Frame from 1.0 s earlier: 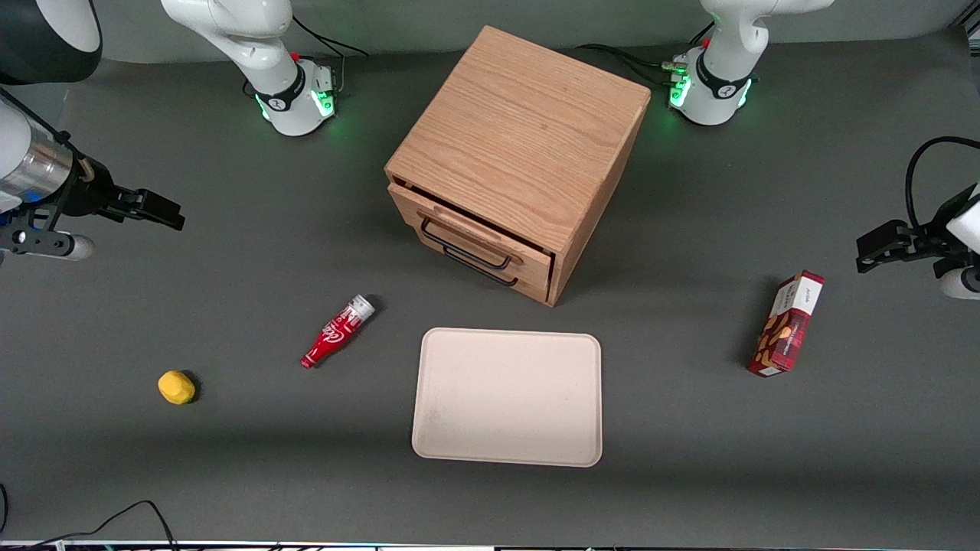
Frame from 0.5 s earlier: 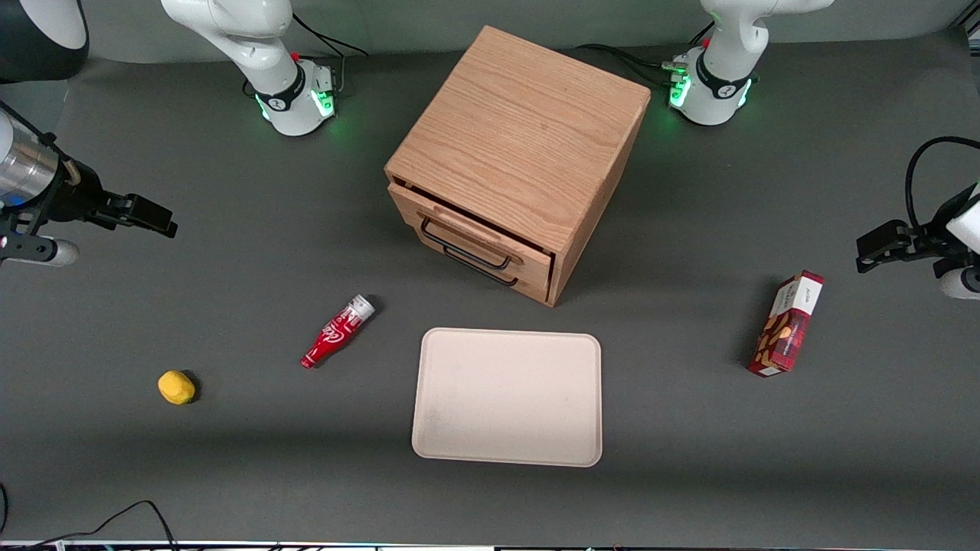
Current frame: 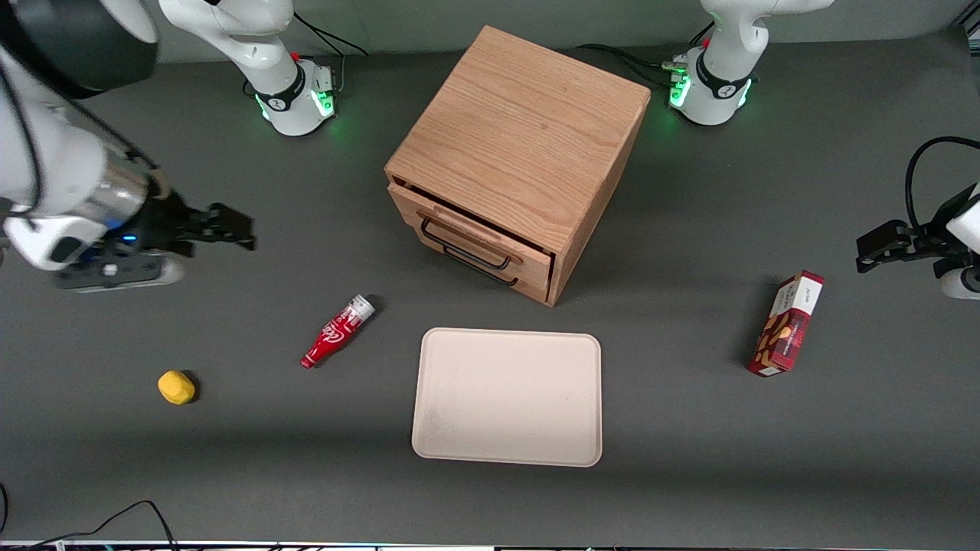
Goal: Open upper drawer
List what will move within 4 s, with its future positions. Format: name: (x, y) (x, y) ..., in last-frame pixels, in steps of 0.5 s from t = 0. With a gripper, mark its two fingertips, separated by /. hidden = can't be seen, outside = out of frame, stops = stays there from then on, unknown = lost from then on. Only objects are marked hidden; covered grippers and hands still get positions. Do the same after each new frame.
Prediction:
upper wooden drawer: (510, 171) (510, 171) (510, 171) (510, 171) (506, 178) (483, 216) (458, 257) (443, 283) (438, 291)
left gripper: (253, 245)/(250, 222) (410, 200)/(398, 181) (446, 212)/(426, 201) (460, 226)/(441, 217) (455, 238)/(437, 229) (425, 271)/(406, 261) (393, 306)/(372, 296) (366, 334)/(345, 319) (344, 354)/(325, 330)

